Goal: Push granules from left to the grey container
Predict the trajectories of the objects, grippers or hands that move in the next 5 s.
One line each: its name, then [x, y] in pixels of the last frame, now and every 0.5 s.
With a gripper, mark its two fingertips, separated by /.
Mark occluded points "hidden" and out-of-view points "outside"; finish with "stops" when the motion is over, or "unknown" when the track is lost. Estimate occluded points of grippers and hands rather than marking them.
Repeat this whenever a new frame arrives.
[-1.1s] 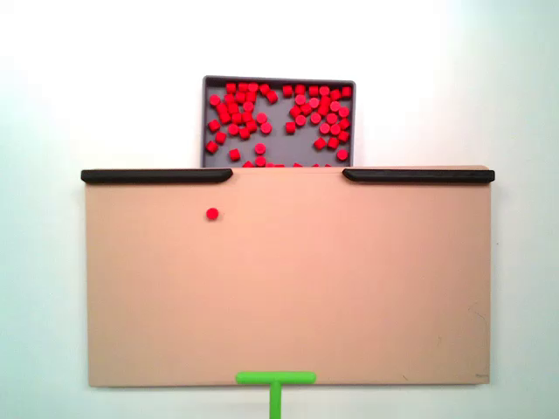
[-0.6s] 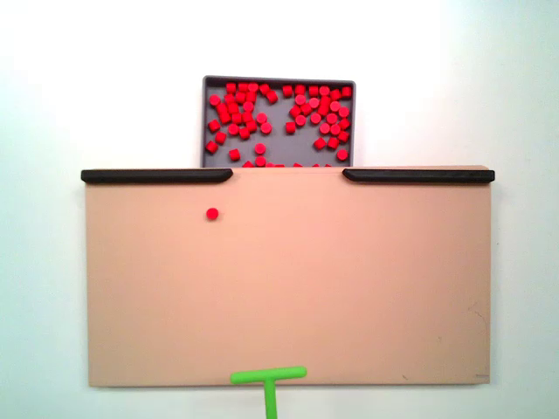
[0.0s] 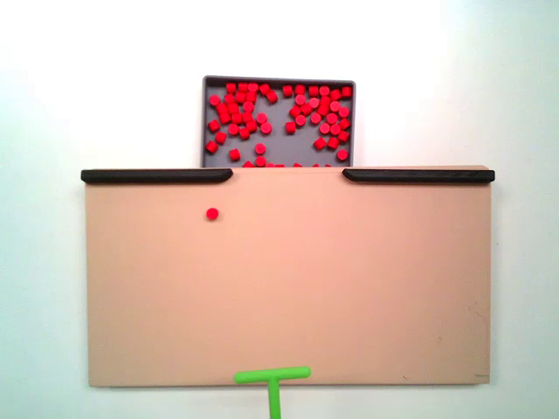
green T-shaped pusher with brown handle: [275, 414] [275, 414] [256, 415] [253, 414] [233, 417] [179, 417] [146, 333] [127, 266] [125, 241] [143, 234] [161, 227]
robot gripper: outside outside outside outside outside outside [97, 337]/[114, 373] [78, 260]/[87, 296] [80, 230]/[86, 265] [99, 222]/[104, 256] [118, 214]/[121, 247]

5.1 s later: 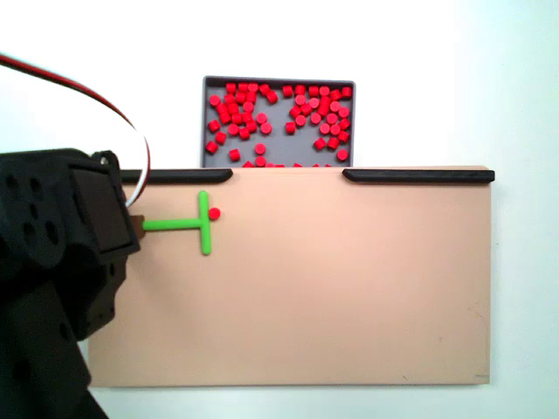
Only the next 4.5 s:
red cylindrical granule: [214, 214] [226, 213] [240, 213] [254, 207] [282, 192] [306, 147] [311, 129] stops
green T-shaped pusher with brown handle: [164, 225] [176, 225] [192, 232] [208, 223] [234, 208] [256, 187] [237, 213] [240, 294] [260, 348] [281, 348]
robot gripper: [122, 212]/[125, 245] [138, 213]/[141, 246] [158, 221]/[163, 253] [173, 216]/[183, 248] [202, 212]/[219, 239] [227, 209]/[254, 225] [197, 247]/[237, 262] [211, 334]/[251, 341] [240, 391]/[280, 392] [260, 390]/[300, 392]

